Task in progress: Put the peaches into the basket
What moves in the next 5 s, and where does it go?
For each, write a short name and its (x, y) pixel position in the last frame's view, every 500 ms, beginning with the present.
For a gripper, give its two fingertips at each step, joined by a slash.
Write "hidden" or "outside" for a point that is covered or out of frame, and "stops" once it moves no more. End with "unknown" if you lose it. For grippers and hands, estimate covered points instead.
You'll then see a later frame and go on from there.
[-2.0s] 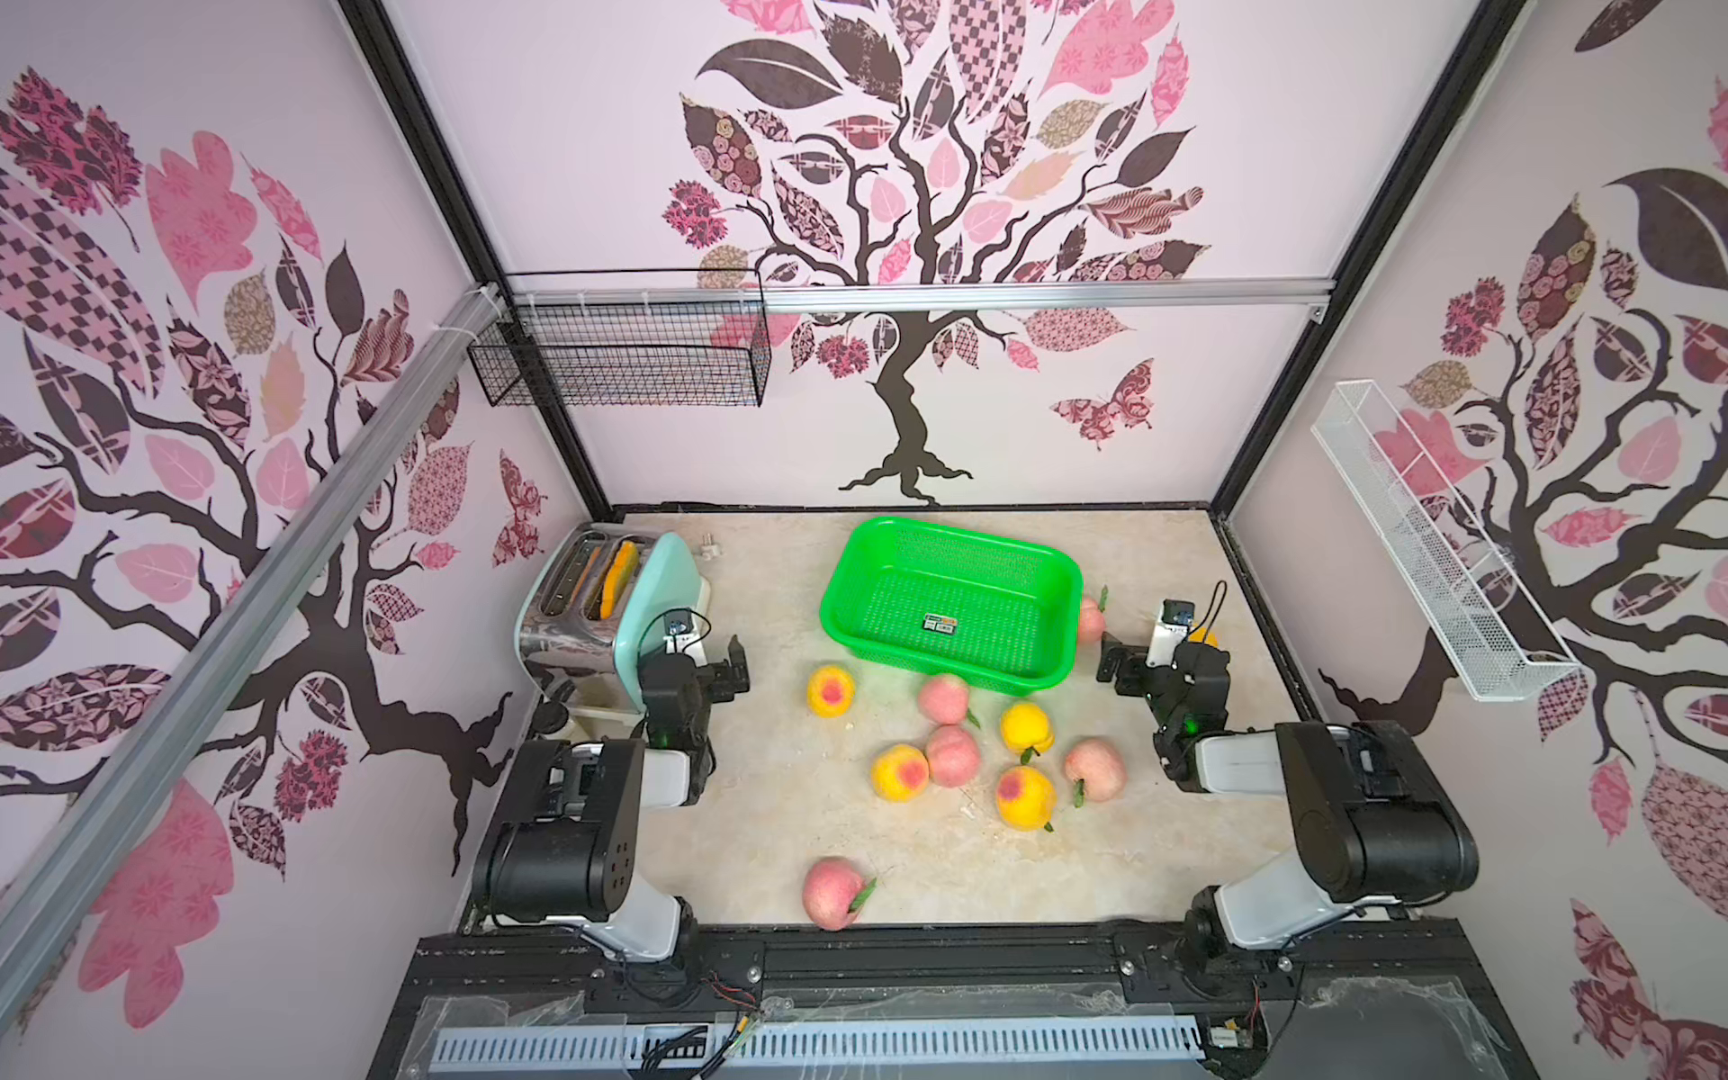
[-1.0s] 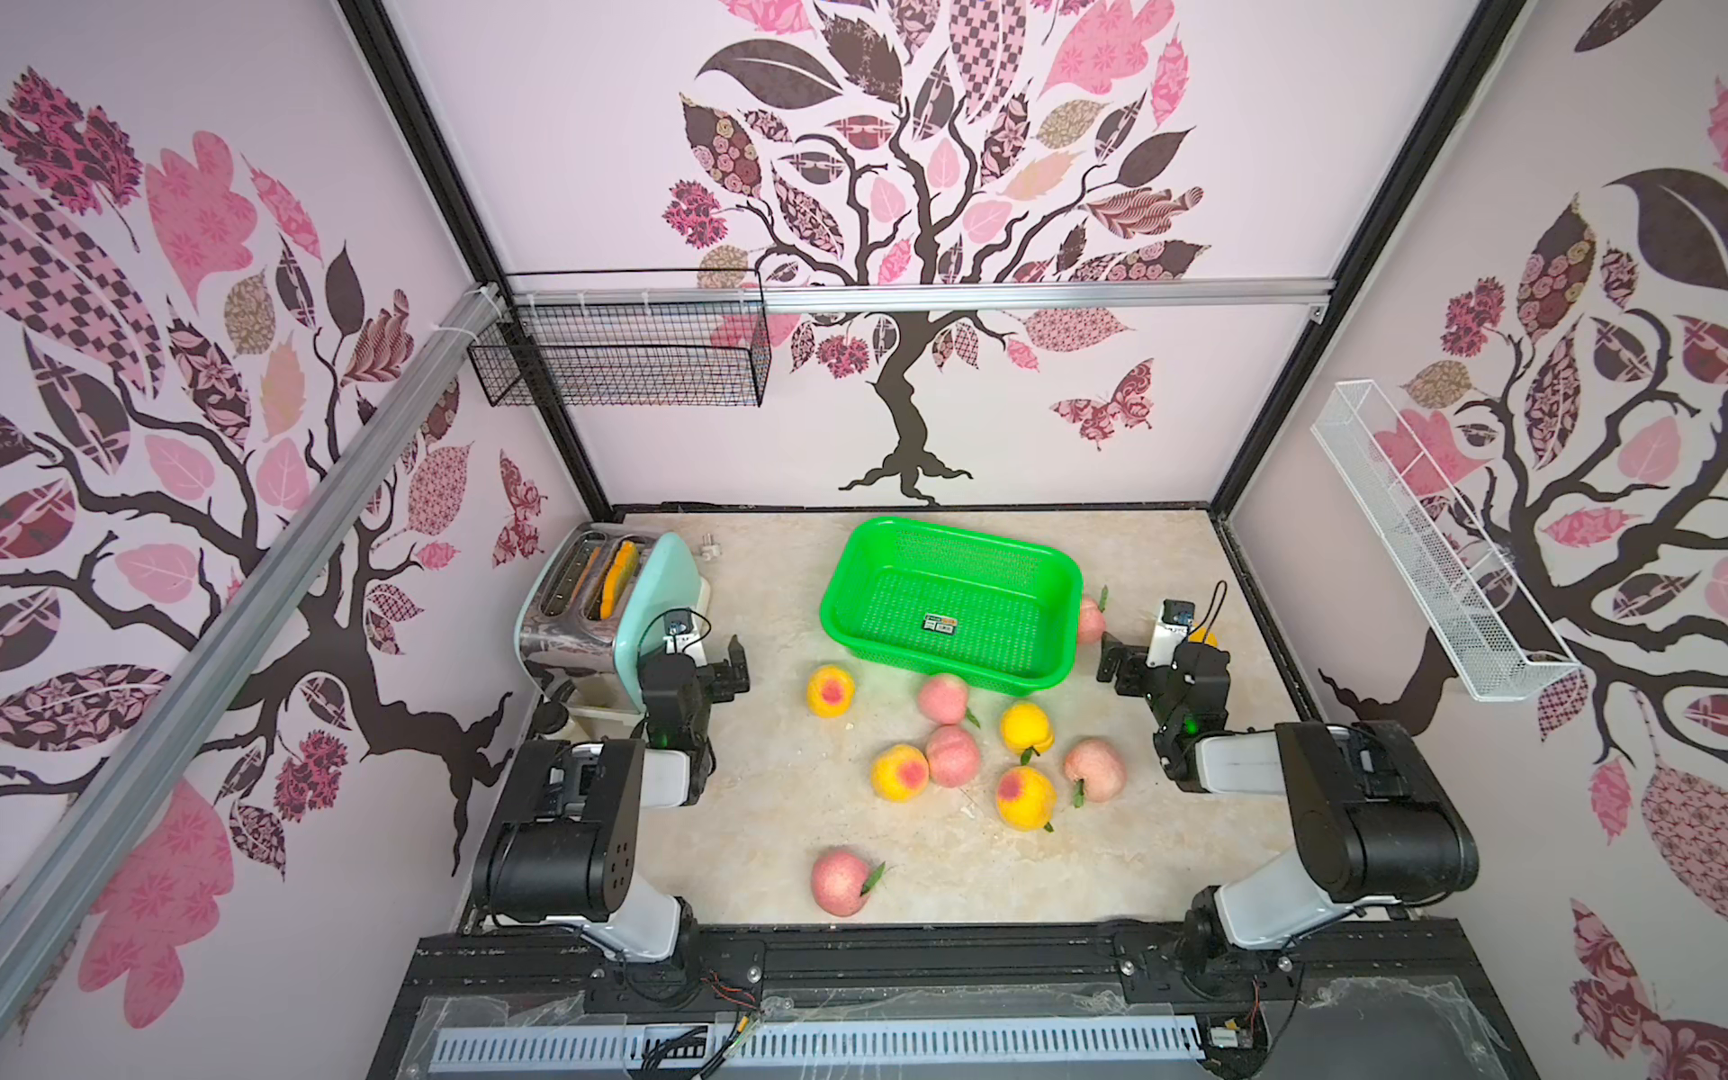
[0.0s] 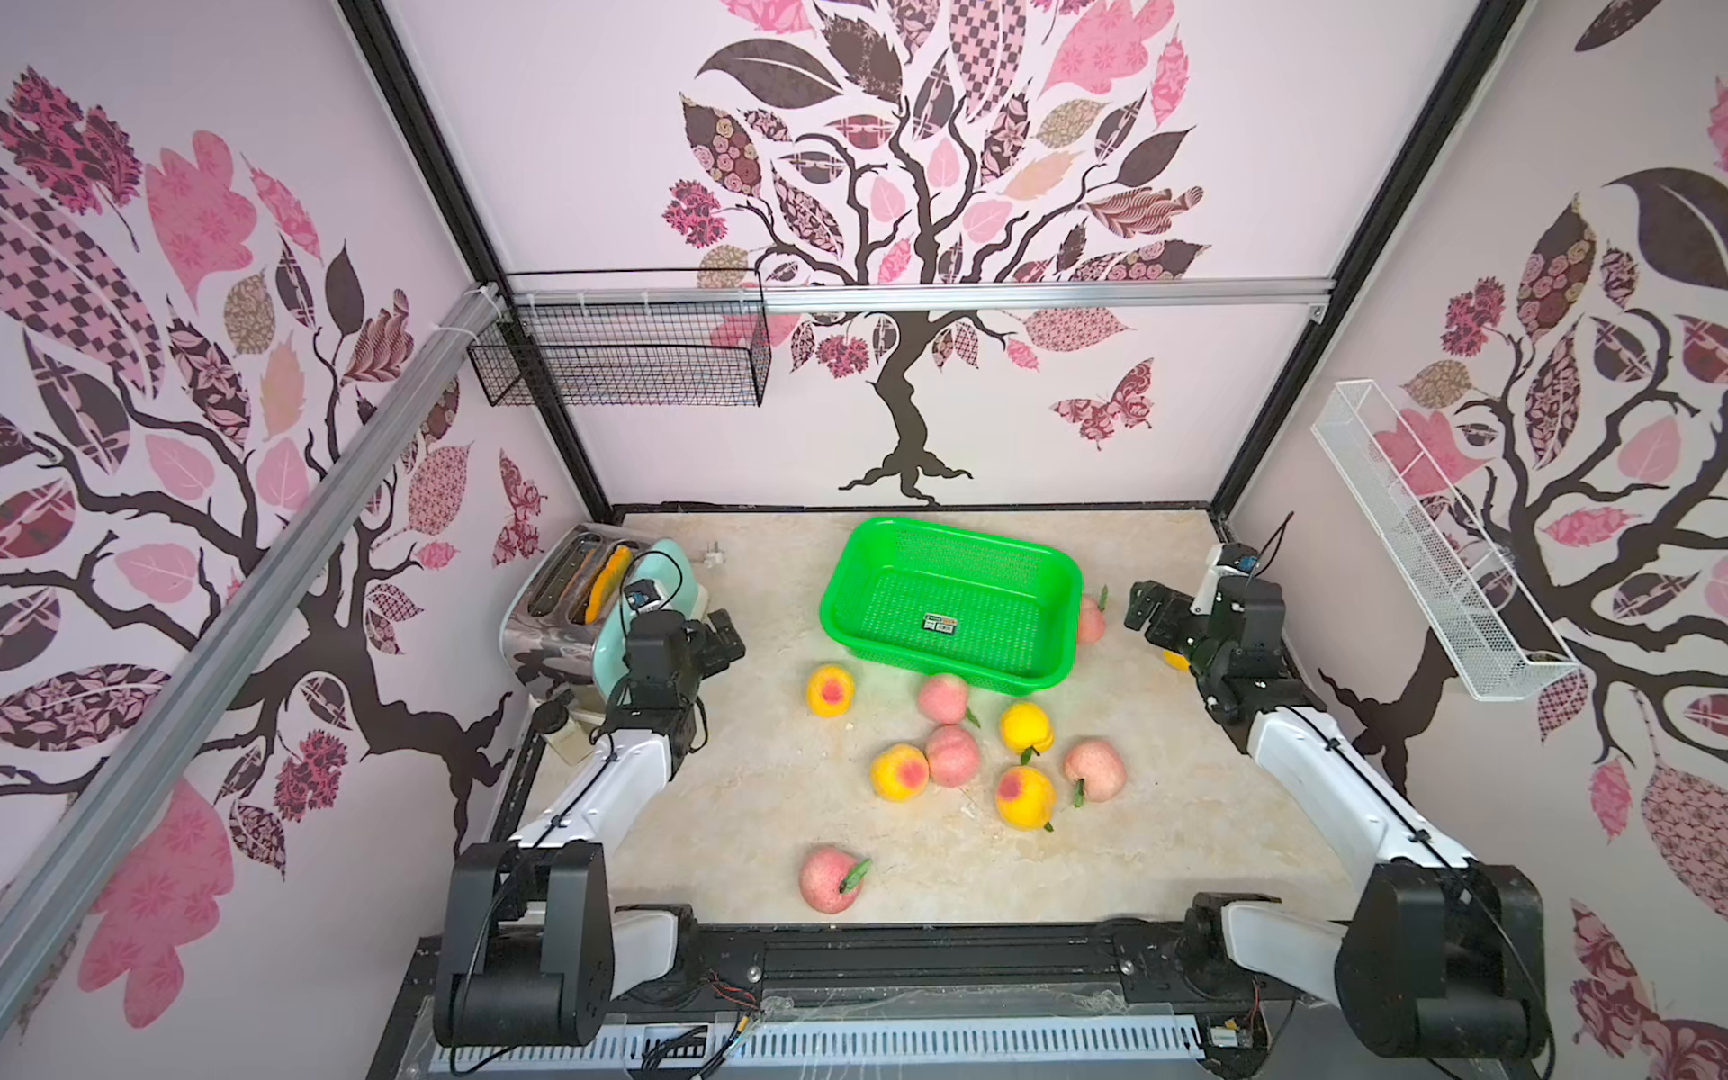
robot's left gripper: (666, 641)/(726, 614) (723, 642)/(772, 611) (757, 642)/(801, 613) (790, 586)/(835, 561) (790, 614)/(836, 590) (775, 619)/(821, 595) stops
robot's right gripper: (1135, 587)/(1196, 611) (1110, 627)/(1165, 653) (1067, 652)/(1117, 675) (951, 700)/(995, 693) (867, 820)/(907, 783) (817, 869)/(851, 812) (812, 910)/(839, 841) (810, 926)/(833, 853) (816, 917)/(839, 848) (810, 908)/(828, 854) (809, 905)/(825, 853)

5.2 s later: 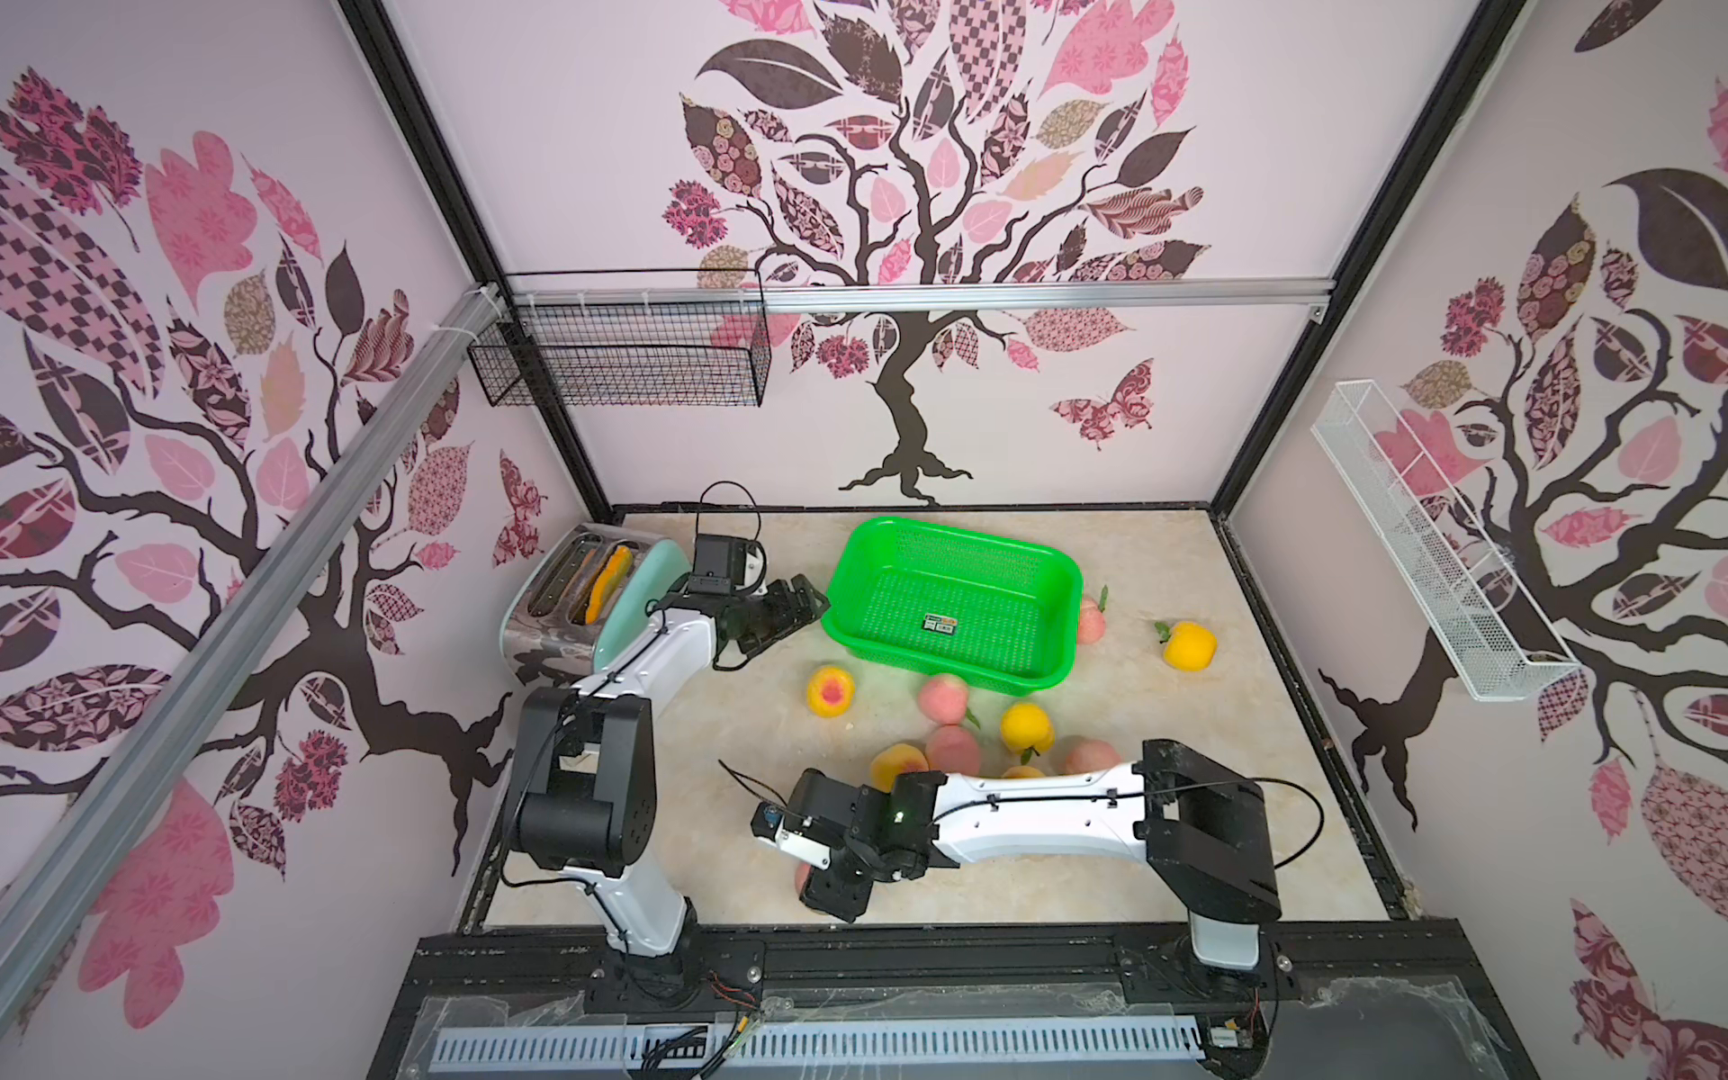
pink peach with leaf: (826, 877) (851, 791) (904, 603) (886, 575) (867, 620) (852, 634) (859, 605) stops
robot's left gripper: (782, 629)/(826, 603) (783, 637)/(826, 610) (795, 639)/(837, 613) (780, 658)/(826, 632) stops
robot's right gripper: (811, 904)/(828, 854) (836, 806)/(858, 758) (918, 550)/(956, 536) (869, 576)/(900, 568) (851, 631)/(879, 623) (837, 641)/(861, 632) (839, 578)/(867, 569) (855, 589)/(885, 582) stops

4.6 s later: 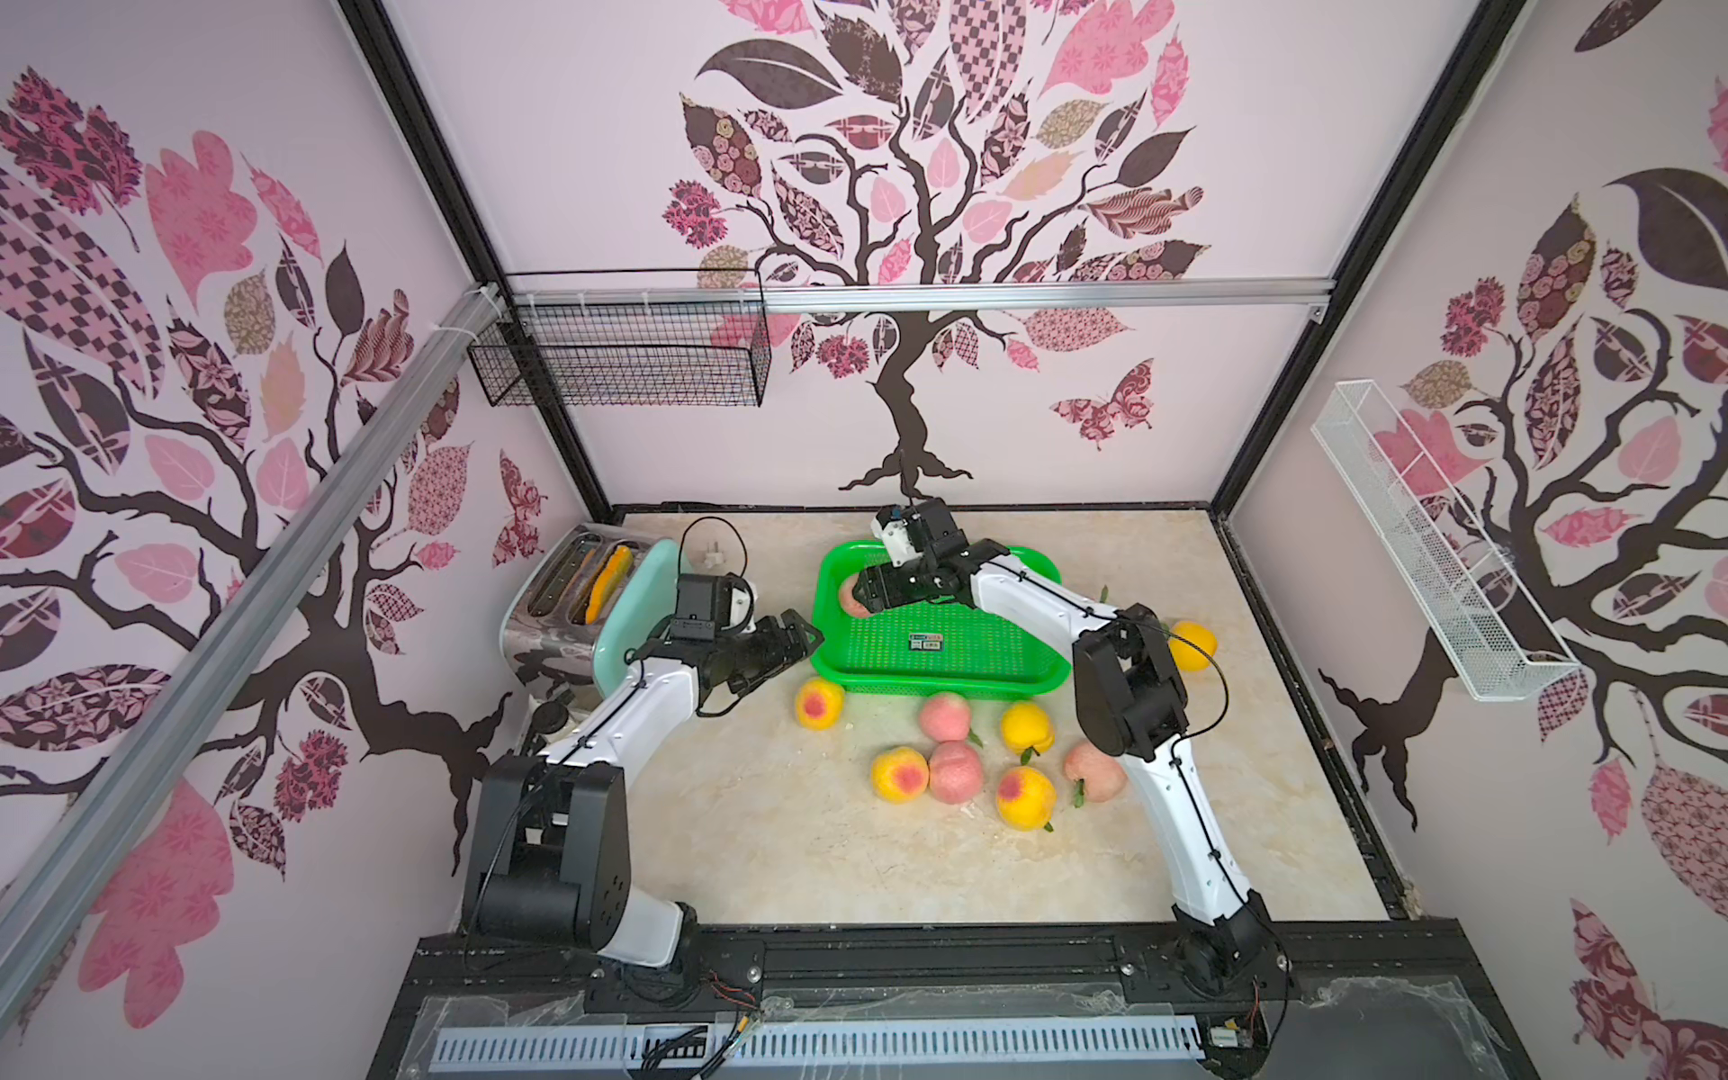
robot's right gripper: (855, 591)/(894, 582) (863, 591)/(903, 582) (935, 557)/(981, 547) (1116, 587)/(1157, 613) (1108, 581)/(1151, 608) (1101, 574)/(1145, 597) (1082, 590)/(1121, 614) (1071, 601)/(1105, 621) (1070, 610)/(1108, 631) (1069, 623)/(1110, 645) (1070, 625)/(1105, 644)

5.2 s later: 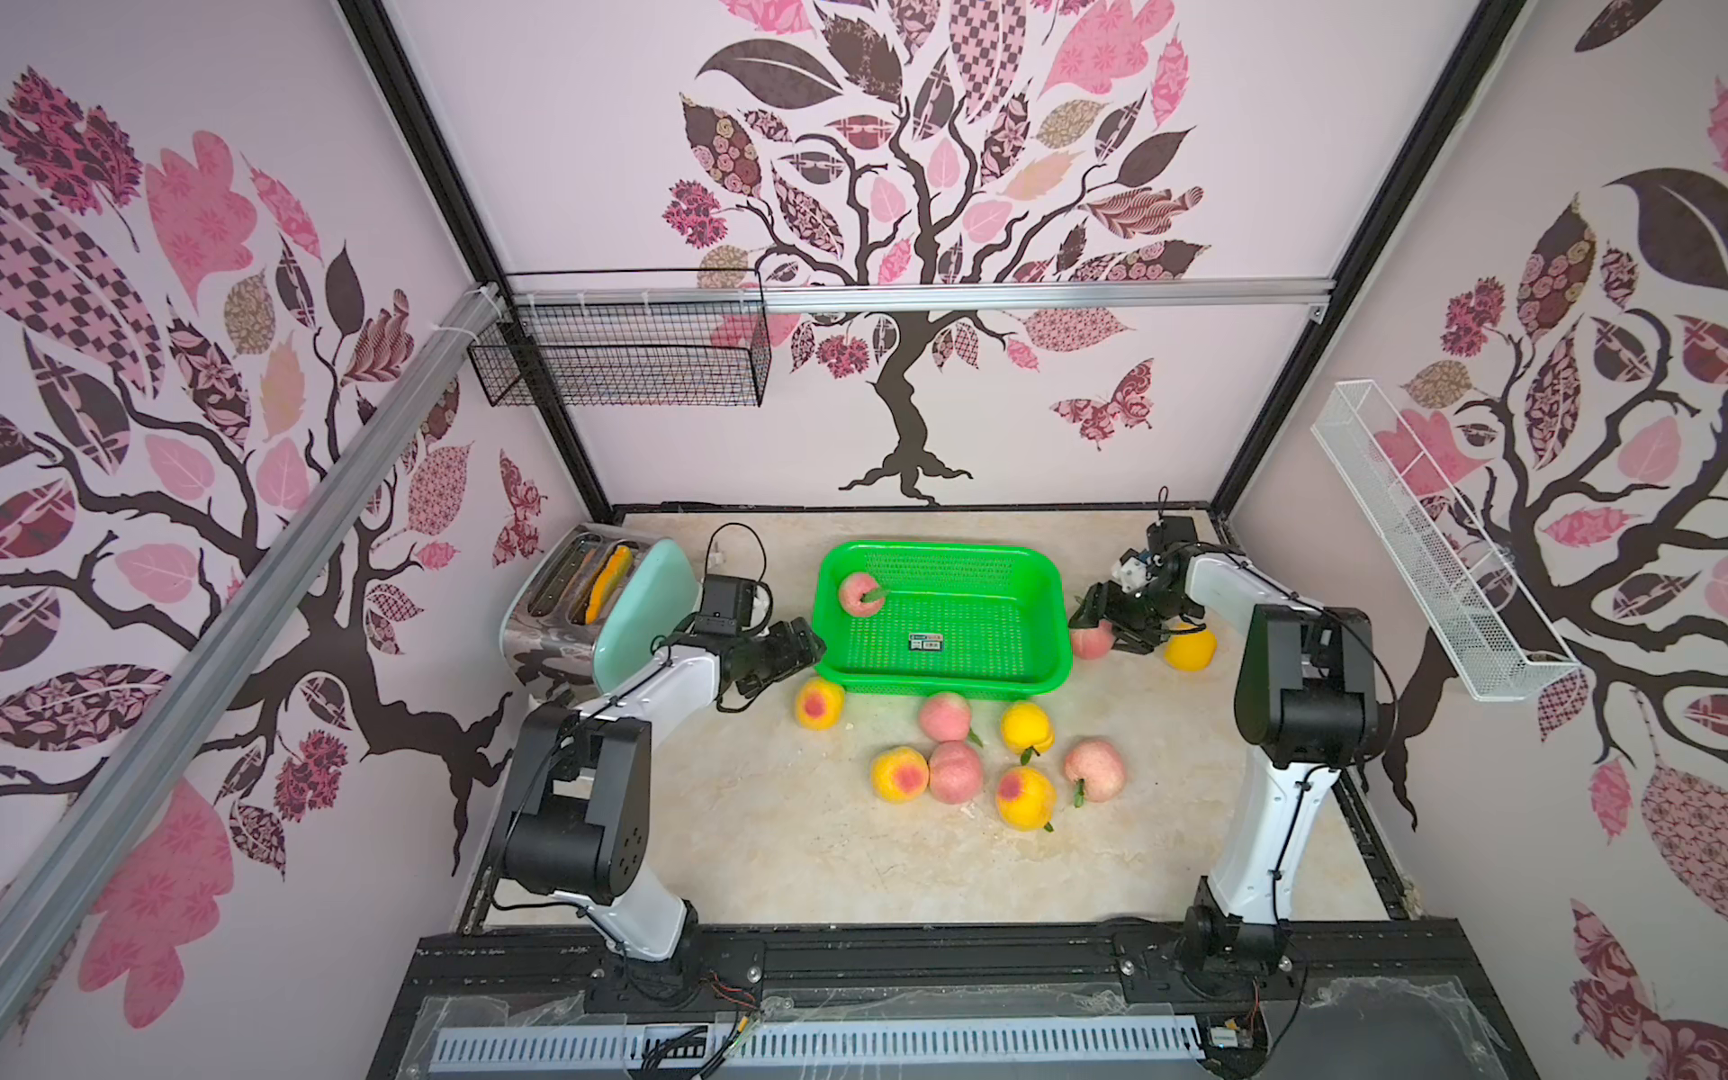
pink peach with leaf: (1091, 637) (1093, 628) (1098, 622) (1102, 607) (1068, 582) (1004, 568) (961, 577) (918, 587) stops
robot's right gripper: (1070, 625)/(1105, 643) (1075, 615)/(1109, 633) (1080, 611)/(1115, 629) (1087, 603)/(1123, 620) (1055, 570)/(1092, 583) (960, 559)/(996, 566) (922, 566)/(955, 571) (891, 581)/(924, 585) (895, 589)/(928, 593) stops

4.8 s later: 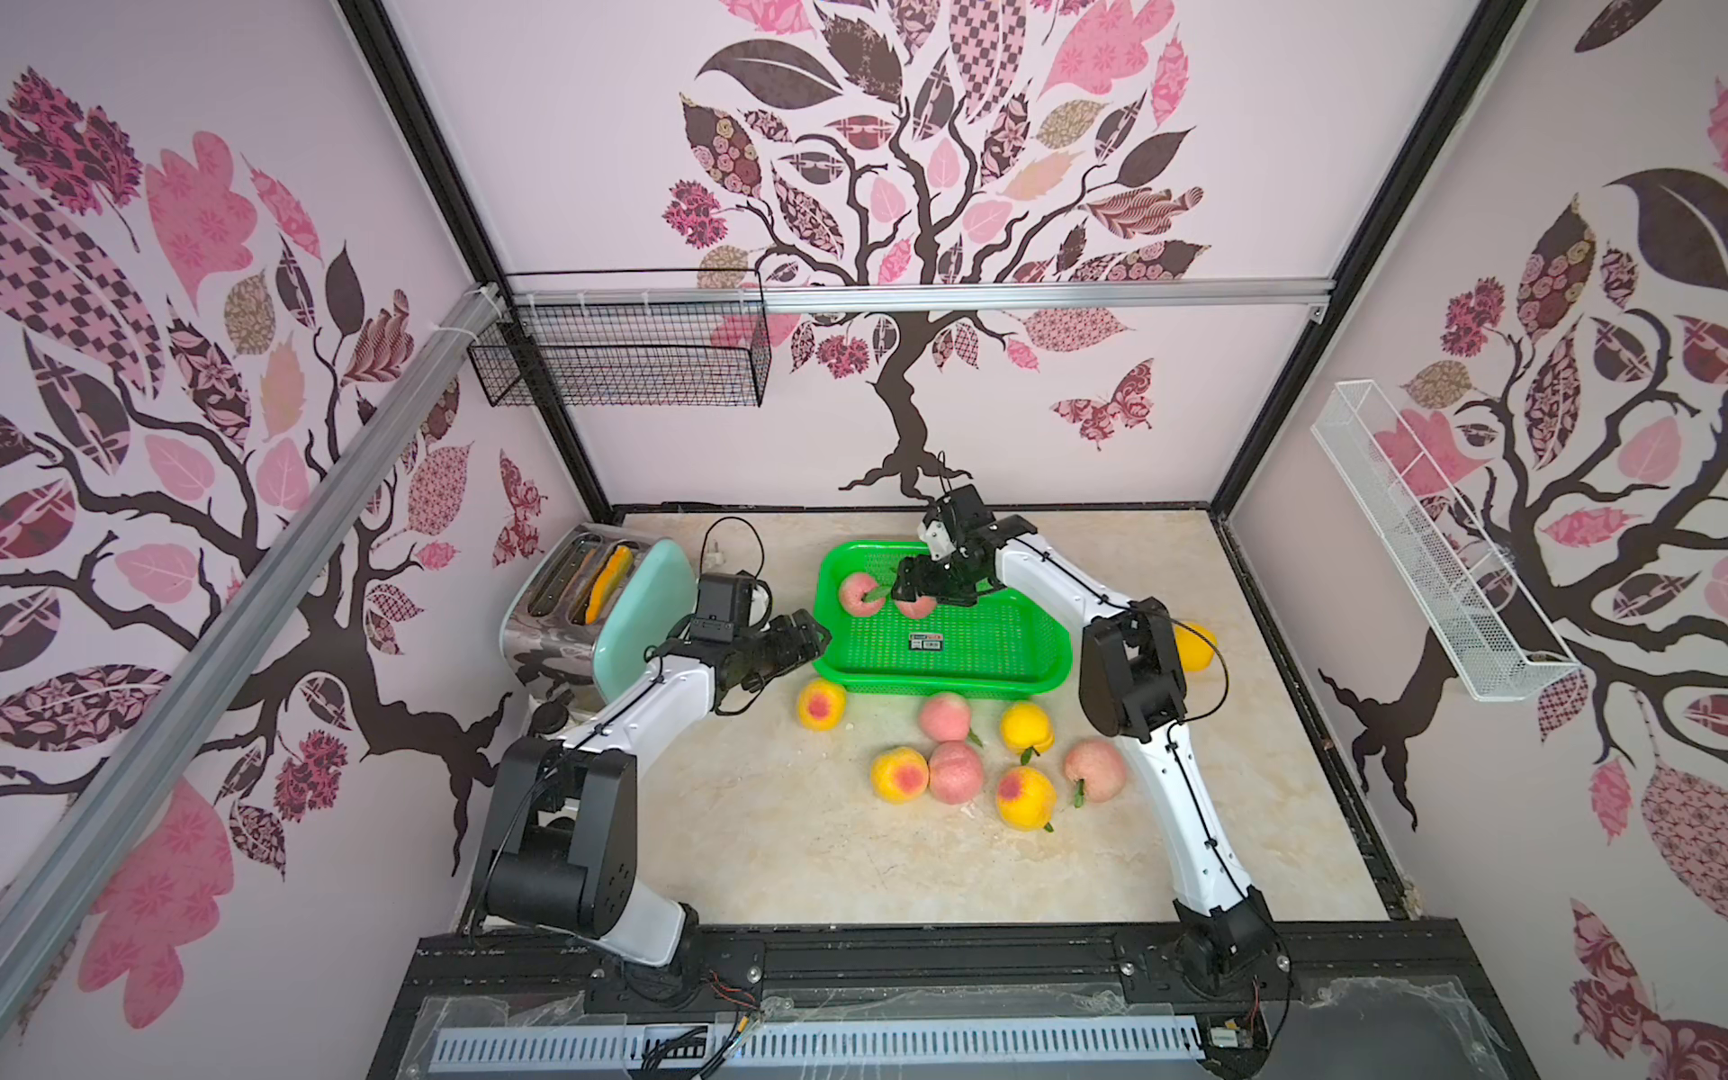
robot's left gripper: (785, 660)/(829, 636) (781, 662)/(825, 638) (772, 655)/(819, 633) (762, 669)/(810, 648) (778, 705)/(831, 691) (785, 703)/(842, 700) (790, 709)/(846, 714) (788, 709)/(844, 715) (793, 711)/(845, 718) (805, 709)/(846, 714) (786, 710)/(830, 710)
robot's right gripper: (891, 594)/(934, 598) (890, 579)/(940, 582) (901, 571)/(951, 572) (927, 591)/(980, 587) (963, 609)/(1020, 602) (1024, 609)/(1079, 618) stops

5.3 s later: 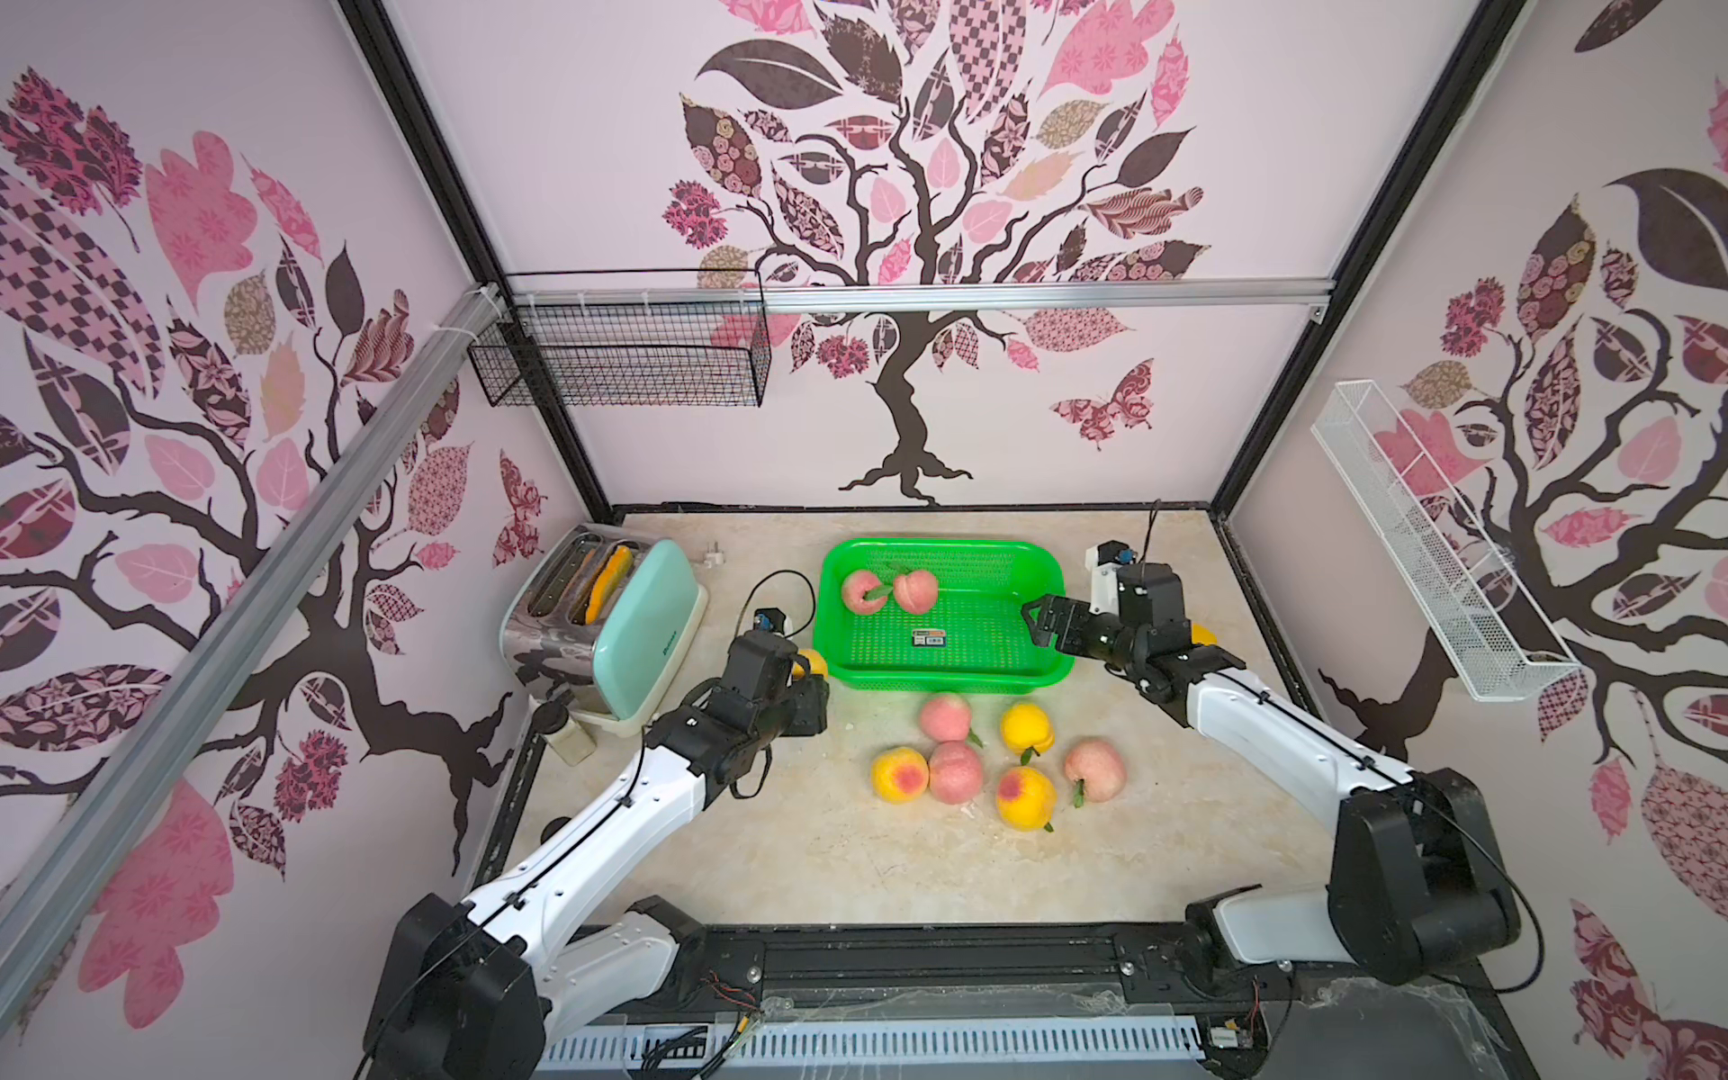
yellow peach with red blush: (805, 672) (845, 608) hidden hidden hidden hidden hidden (859, 643) stops
robot's left gripper: (780, 690)/(825, 690) (823, 613)/(867, 612) (864, 606)/(905, 607) (857, 627)/(897, 632) (845, 629)/(885, 637) (840, 633)/(880, 643) (832, 633)/(880, 644) (840, 629)/(891, 638) (858, 621)/(908, 626) (841, 635)/(891, 640) (801, 642)/(851, 637)
robot's right gripper: (1024, 608)/(1076, 619) (1027, 603)/(1079, 614) (1030, 602)/(1082, 613) (1031, 606)/(1084, 616) (1032, 606)/(1085, 616) (1032, 606)/(1085, 617) (1029, 607)/(1081, 618) (1029, 608)/(1081, 619) (1067, 593)/(1122, 610) (1112, 590)/(1170, 616) (1154, 593)/(1219, 621)

